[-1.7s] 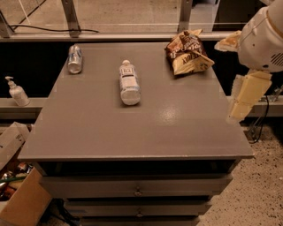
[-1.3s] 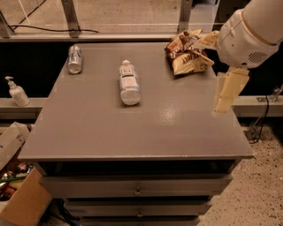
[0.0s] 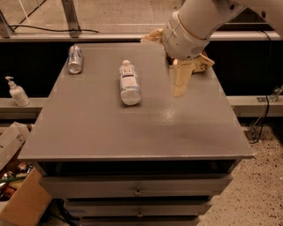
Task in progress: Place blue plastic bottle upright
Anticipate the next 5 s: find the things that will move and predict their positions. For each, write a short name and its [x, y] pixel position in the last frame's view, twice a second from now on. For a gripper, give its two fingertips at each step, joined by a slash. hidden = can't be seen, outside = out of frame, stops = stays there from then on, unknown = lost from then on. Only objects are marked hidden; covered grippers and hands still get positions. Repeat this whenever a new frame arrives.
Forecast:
clear plastic bottle with blue and white label: [130, 83] [130, 83] [130, 83] [130, 83] [130, 83] [130, 83] [130, 83] [130, 83] [130, 83] [126, 81] [122, 79]
robot gripper: [141, 40]/[176, 97] [129, 39]/[170, 89] [117, 37]/[163, 80] [106, 36]/[157, 72] [104, 40]/[156, 67] [105, 47]/[157, 67] [105, 57]/[158, 71] [104, 67]/[154, 75] [105, 72]/[149, 77] [107, 71]/[143, 76] [109, 71]/[137, 75]

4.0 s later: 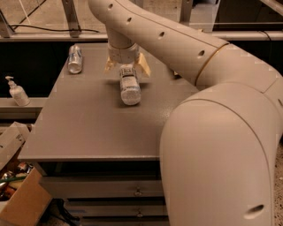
clear plastic bottle with blue and white label: [130, 83] [126, 81] [122, 79] [118, 77] [114, 75] [119, 85] [123, 94] [118, 85] [112, 67] [105, 56] [101, 55]
robot gripper: [105, 72]/[149, 77] [107, 71]/[143, 76] [109, 71]/[137, 75] [108, 70]/[132, 75] [103, 69]/[128, 75] [105, 75]/[132, 81] [108, 82]/[135, 87] [101, 74]/[127, 79] [97, 55]/[117, 61] [91, 43]/[107, 49] [86, 43]/[103, 49]

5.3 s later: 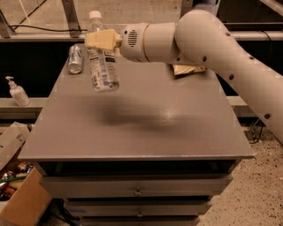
clear plastic bottle with blue and white label: [102, 54] [100, 49] [103, 45] [110, 42] [112, 43] [112, 44] [115, 47] [115, 48] [113, 55] [111, 63] [108, 74]
robot gripper: [86, 42]/[103, 48] [83, 40]/[99, 42] [86, 38]/[100, 37] [94, 39]/[106, 33] [97, 41]/[108, 33] [98, 43]/[108, 34] [102, 49]/[109, 35] [102, 53]/[109, 36] [100, 59]/[109, 42] [98, 67]/[108, 51] [95, 77]/[105, 62]

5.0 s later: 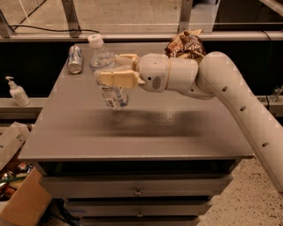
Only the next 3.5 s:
clear plastic bottle with blue and white label: [108, 74] [110, 81] [112, 87] [114, 88] [116, 88] stops
robot gripper: [95, 77]/[105, 62] [97, 84]/[108, 69] [100, 89]/[110, 74] [102, 90]/[113, 75] [104, 92]/[116, 76] [107, 100]/[123, 72] [110, 109]/[130, 68] [118, 106]/[137, 64]

